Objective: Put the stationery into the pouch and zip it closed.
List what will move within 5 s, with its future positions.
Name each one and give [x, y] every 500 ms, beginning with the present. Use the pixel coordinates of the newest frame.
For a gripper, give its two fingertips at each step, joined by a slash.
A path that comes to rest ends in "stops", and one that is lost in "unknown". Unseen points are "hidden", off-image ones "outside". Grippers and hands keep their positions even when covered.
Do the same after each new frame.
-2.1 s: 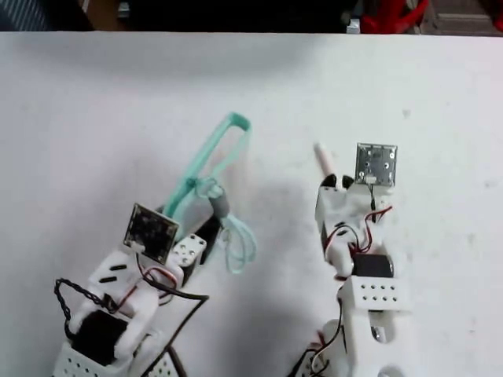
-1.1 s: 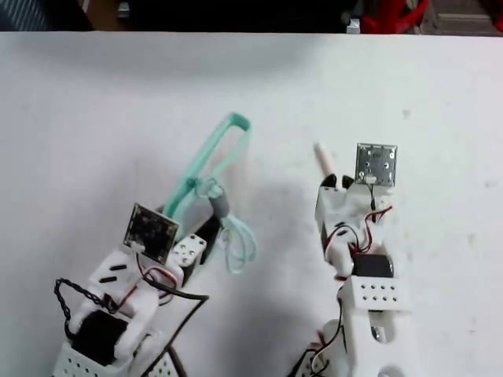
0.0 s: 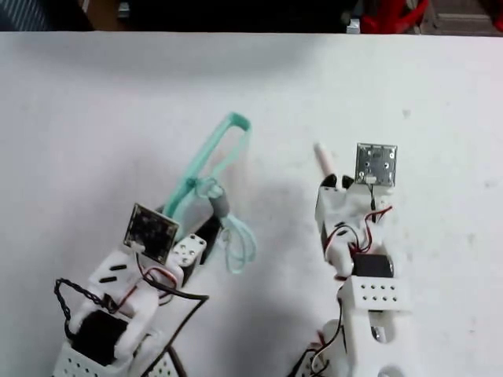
right gripper: [333, 174]/[345, 176] [333, 174]/[345, 176] [333, 174]/[345, 176] [333, 174]/[345, 176] [332, 173]/[344, 174] [324, 168]/[341, 167] [317, 163]/[337, 160] [314, 159]/[336, 156] [318, 158]/[339, 156] stops

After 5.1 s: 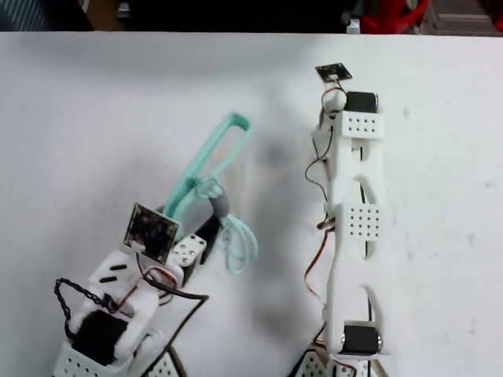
pale pink pen: [335, 187] [335, 187] [335, 187] [335, 187] [347, 176] [337, 153] [293, 111] [248, 69] [238, 112] [234, 144] [235, 164]
right gripper: [319, 159]/[338, 156] [321, 159]/[332, 156] [321, 159]/[330, 156] [321, 159]/[330, 156] [335, 145]/[346, 143] [328, 117]/[342, 116] [289, 69]/[307, 69] [250, 21]/[273, 21] [235, 71]/[255, 72] [222, 133]/[241, 124] [223, 169]/[234, 156]

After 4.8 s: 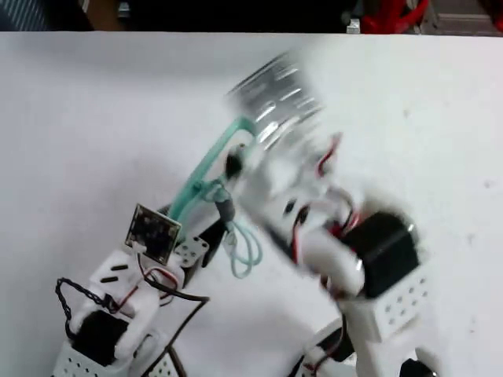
pale pink pen: [237, 159] [230, 173] [235, 174] [245, 167] [229, 163] [226, 170] [225, 177] [226, 177] [219, 171] stops
left gripper: [188, 200]/[223, 218] [188, 200]/[223, 218] [189, 200]/[224, 219] [189, 202]/[220, 218] [188, 201]/[219, 214] [188, 201]/[219, 214] [188, 201]/[219, 214] [187, 201]/[217, 213] [182, 200]/[208, 208] [185, 199]/[208, 205] [188, 199]/[207, 202]
right gripper: [229, 159]/[244, 149] [212, 183]/[220, 167] [220, 186]/[230, 171] [229, 176]/[240, 161] [225, 173]/[236, 159] [210, 179]/[219, 164] [199, 196]/[207, 180] [206, 197]/[216, 182] [204, 200]/[214, 185] [207, 198]/[217, 184] [209, 196]/[219, 182]

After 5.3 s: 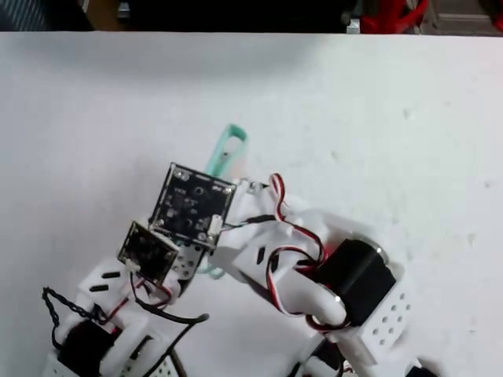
mint-trimmed zipper pouch: [209, 192] [210, 189] [211, 185] [213, 181] [215, 182] [217, 185] [219, 187] [218, 195] [215, 206] stops
left gripper: [189, 199]/[207, 200] [190, 198]/[207, 200] [191, 197]/[207, 197] [193, 196]/[209, 201] [191, 204]/[207, 208] [192, 205]/[207, 210] [193, 207]/[207, 211] [196, 202]/[209, 209] [204, 199]/[215, 208] [213, 205]/[222, 213] [210, 203]/[221, 212]
right gripper: [211, 195]/[221, 181] [220, 180]/[228, 170] [222, 151]/[229, 142] [237, 130]/[244, 123] [288, 91]/[298, 83] [268, 120]/[275, 109] [247, 149]/[251, 134] [230, 179]/[233, 164] [225, 202]/[227, 190] [231, 209]/[233, 198] [242, 190]/[245, 179]

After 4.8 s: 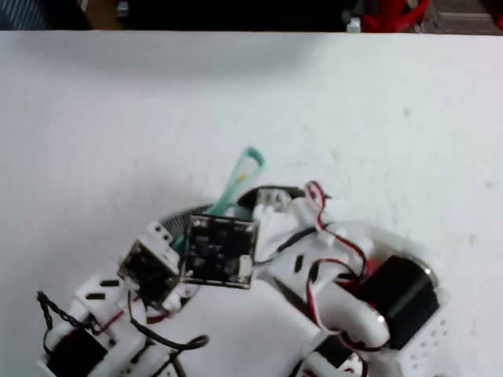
mint-trimmed zipper pouch: [215, 207] [218, 198] [216, 196] stops
left gripper: [213, 204]/[222, 213] [206, 202]/[219, 212] [203, 202]/[216, 213] [201, 204]/[214, 214] stops
right gripper: [237, 212]/[239, 201] [250, 156]/[254, 145] [277, 109]/[284, 100] [286, 132]/[297, 102] [288, 171]/[305, 116] [268, 178]/[281, 112] [248, 176]/[255, 118] [237, 183]/[242, 140] [227, 191]/[229, 161] [234, 198]/[238, 171] [241, 205]/[247, 181]

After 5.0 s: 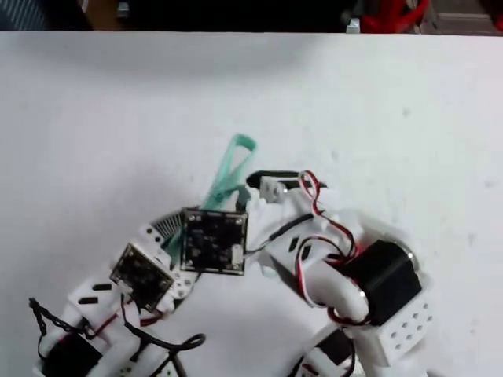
right gripper: [241, 205]/[247, 181] [237, 199]/[241, 181] [233, 194]/[236, 181] [229, 191]/[234, 180] [226, 188]/[232, 178] [243, 172]/[254, 157] [261, 155]/[275, 135] [265, 154]/[279, 133] [247, 176]/[254, 158] [233, 194]/[235, 179] [233, 185]/[236, 169]

